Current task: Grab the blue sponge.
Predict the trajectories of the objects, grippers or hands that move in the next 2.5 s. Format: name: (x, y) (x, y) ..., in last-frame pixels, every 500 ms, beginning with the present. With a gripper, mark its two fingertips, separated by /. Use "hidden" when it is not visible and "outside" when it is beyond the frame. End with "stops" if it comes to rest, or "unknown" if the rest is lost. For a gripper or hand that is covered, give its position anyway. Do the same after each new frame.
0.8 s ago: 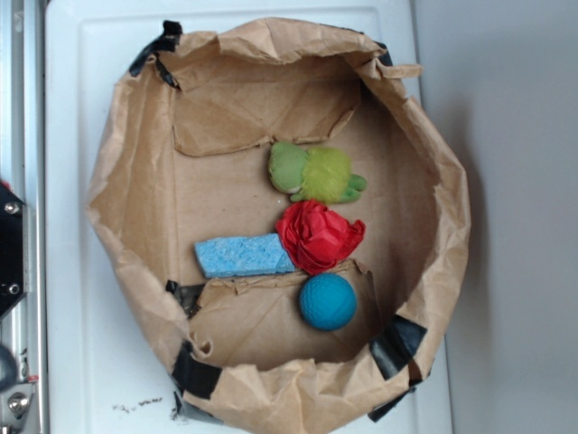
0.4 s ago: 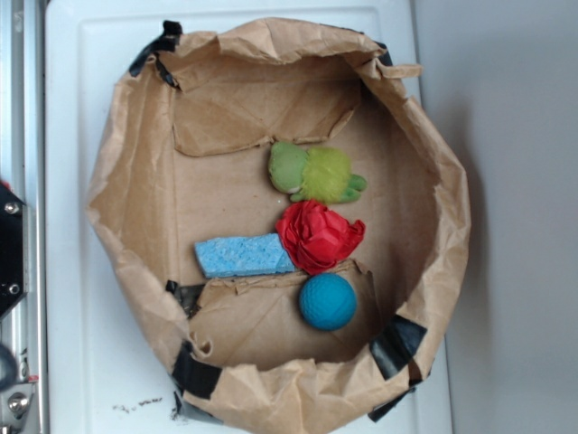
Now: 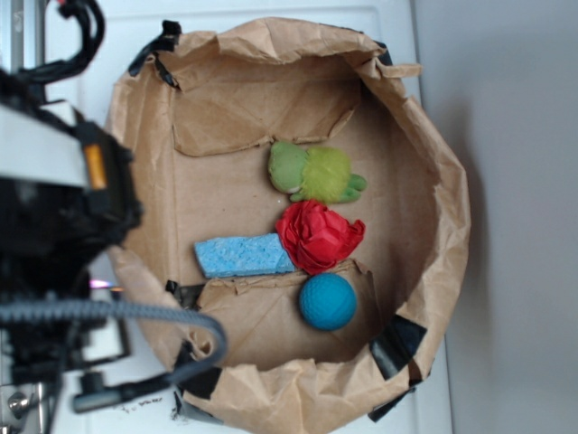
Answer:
black robot gripper: (86, 167)/(104, 321) (137, 164)/(157, 312) (184, 170)/(199, 307) (223, 188)/(222, 303) (253, 203)/(251, 282) (256, 231)/(250, 278)

